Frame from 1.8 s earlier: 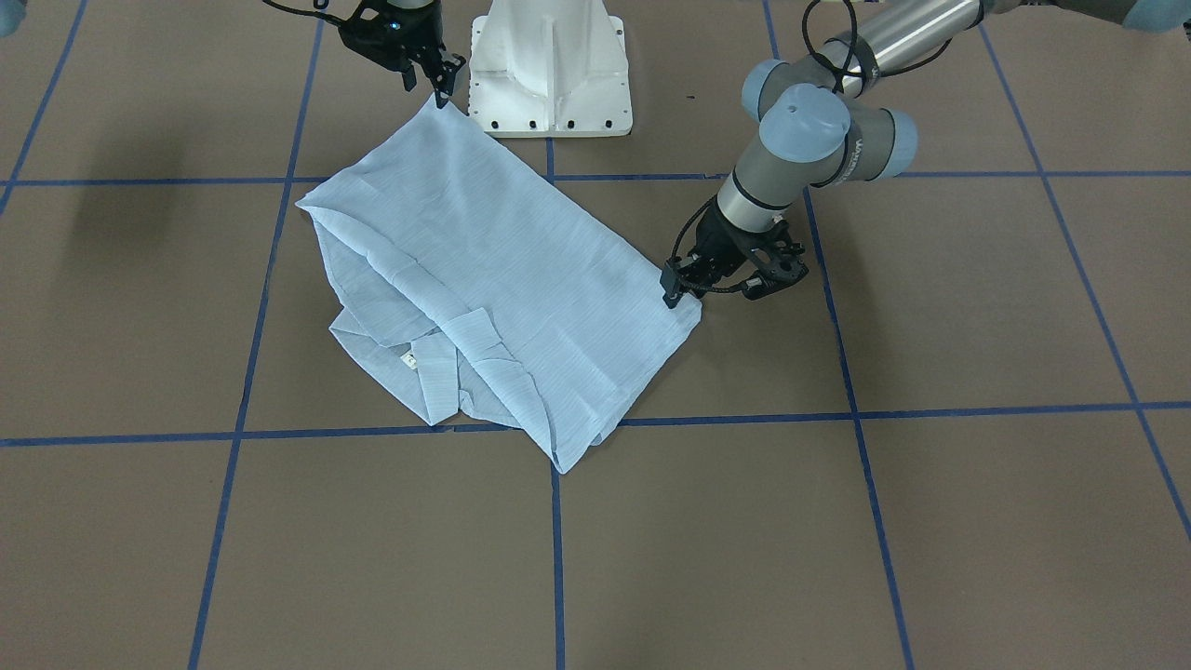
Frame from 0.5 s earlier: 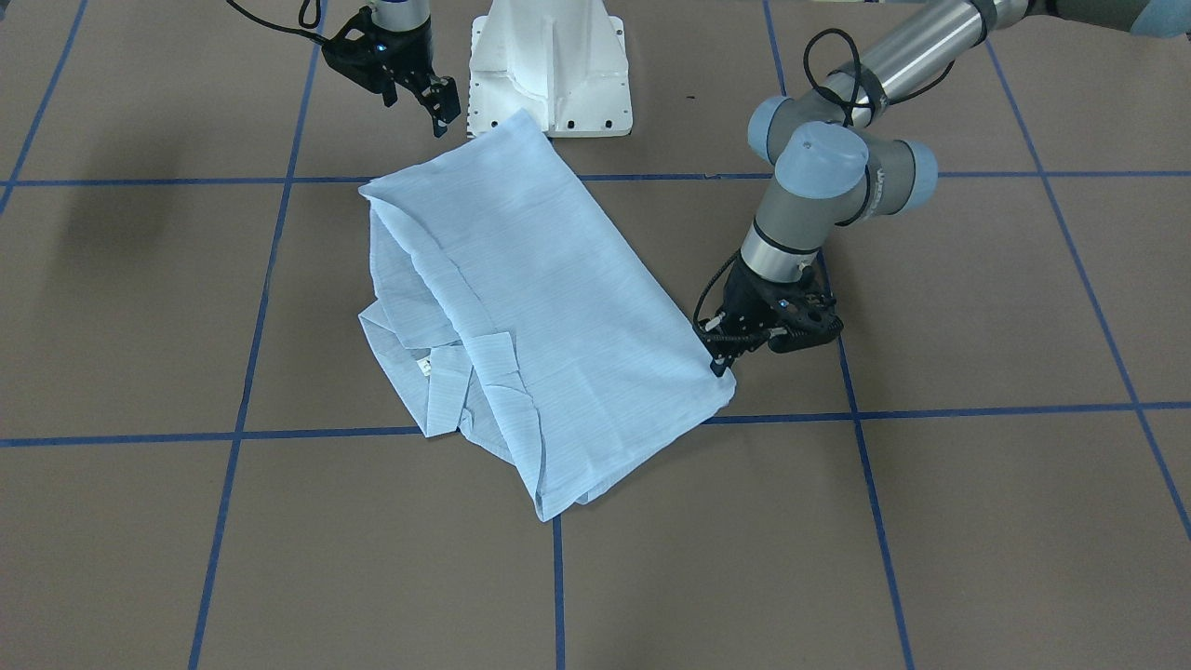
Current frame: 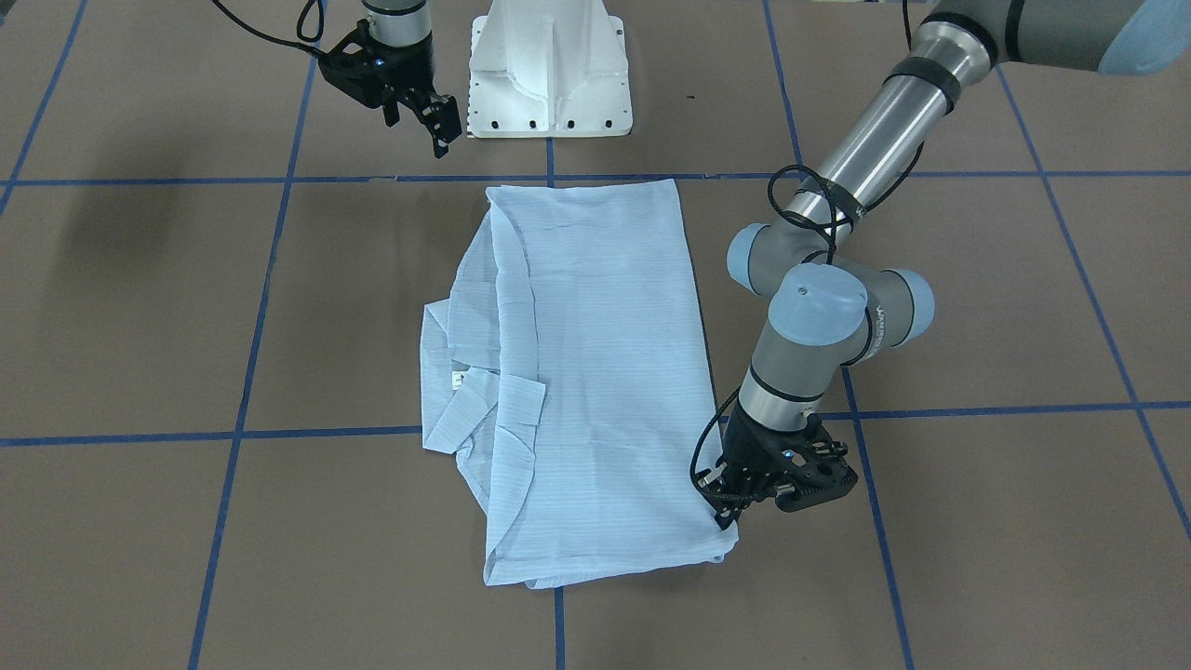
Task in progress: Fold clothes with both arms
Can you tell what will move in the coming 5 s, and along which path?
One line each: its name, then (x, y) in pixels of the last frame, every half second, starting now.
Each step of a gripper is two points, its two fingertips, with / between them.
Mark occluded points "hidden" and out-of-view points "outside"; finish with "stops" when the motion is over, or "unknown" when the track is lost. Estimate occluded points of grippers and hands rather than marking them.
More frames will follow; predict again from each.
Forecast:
robot's left gripper: (724, 524)/(723, 524) (750, 507)/(715, 512) (772, 456)/(737, 459) (781, 451)/(746, 454) (792, 435)/(757, 438) (794, 432)/(758, 435) (801, 426)/(765, 430) (802, 419)/(766, 423) (801, 414)/(764, 417) (803, 406)/(766, 409) (803, 398)/(767, 401)
robot's right gripper: (441, 156)/(396, 127) (473, 191)/(426, 167) (494, 206)/(437, 191) (508, 203)/(449, 197) (518, 208)/(460, 207) (505, 228)/(447, 228) (462, 240)/(401, 240) (442, 237)/(379, 236) (478, 233)/(420, 216) (507, 211)/(473, 181) (525, 220)/(506, 184)

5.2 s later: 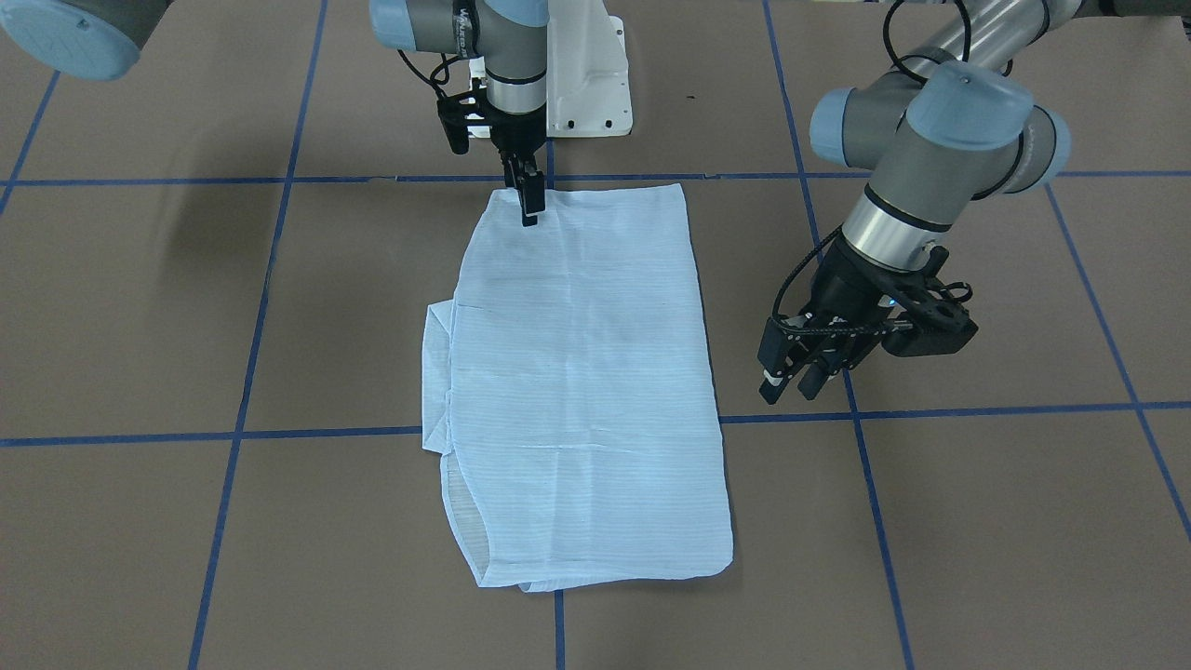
robot's left gripper: (803, 397)/(767, 401) (803, 398)/(767, 401) (803, 398)/(767, 402) (803, 398)/(766, 402) (804, 399)/(768, 403) (804, 399)/(768, 403) (784, 388)/(750, 394) (697, 289)/(671, 298) (668, 211)/(645, 223) (676, 182)/(653, 197) (672, 177)/(649, 191)
robot's right gripper: (529, 225)/(513, 189) (529, 223)/(513, 187) (528, 222)/(512, 187) (527, 215)/(515, 188) (528, 212)/(518, 190) (520, 211)/(519, 208) (517, 203)/(517, 203) (507, 198)/(507, 197) stops

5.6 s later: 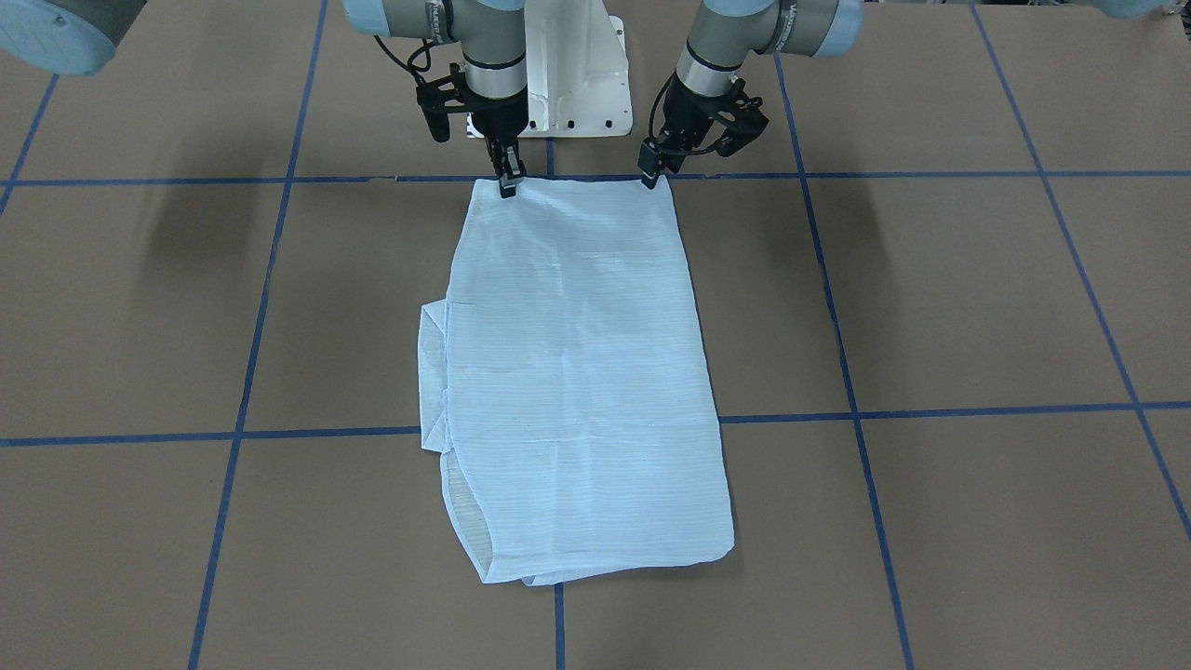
light blue shirt: (579, 383) (579, 383) (576, 376) (568, 354) (560, 332) (551, 312) (554, 336) (557, 359) (560, 382) (559, 387) (559, 391)
robot's left gripper: (669, 174)/(646, 189) (664, 175)/(645, 187) (659, 192)/(659, 192) (652, 179)/(651, 179) (623, 112)/(623, 112) (612, 108)/(611, 108) (625, 199)/(625, 199) (649, 313)/(649, 313) (671, 419)/(671, 419) (681, 473)/(681, 474) (715, 497)/(698, 507)
robot's right gripper: (507, 196)/(507, 196) (508, 195)/(508, 195) (508, 195)/(507, 195) (505, 188)/(505, 187) (492, 129)/(492, 128) (479, 135)/(479, 134) (478, 198)/(478, 198) (490, 314)/(489, 314) (509, 424)/(508, 423) (510, 469)/(510, 468) (512, 514)/(494, 491)

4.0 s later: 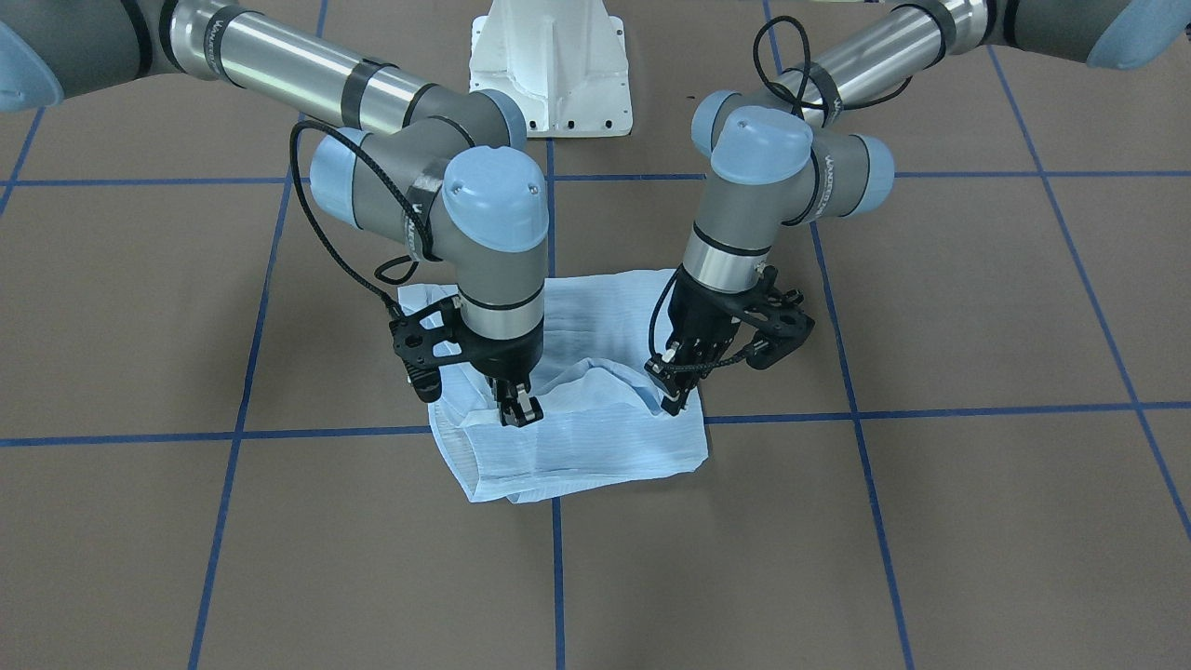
robot's left gripper: (671, 415)/(671, 415) (681, 472)/(681, 472) (712, 496)/(697, 505) (768, 507)/(741, 517) (937, 460)/(901, 454) (1151, 404)/(1107, 388) outside outside stops
robot's right gripper: (509, 420)/(508, 419) (510, 468)/(510, 467) (512, 511)/(496, 491) (442, 563)/(386, 514) (181, 519)/(106, 493) outside outside outside outside outside outside

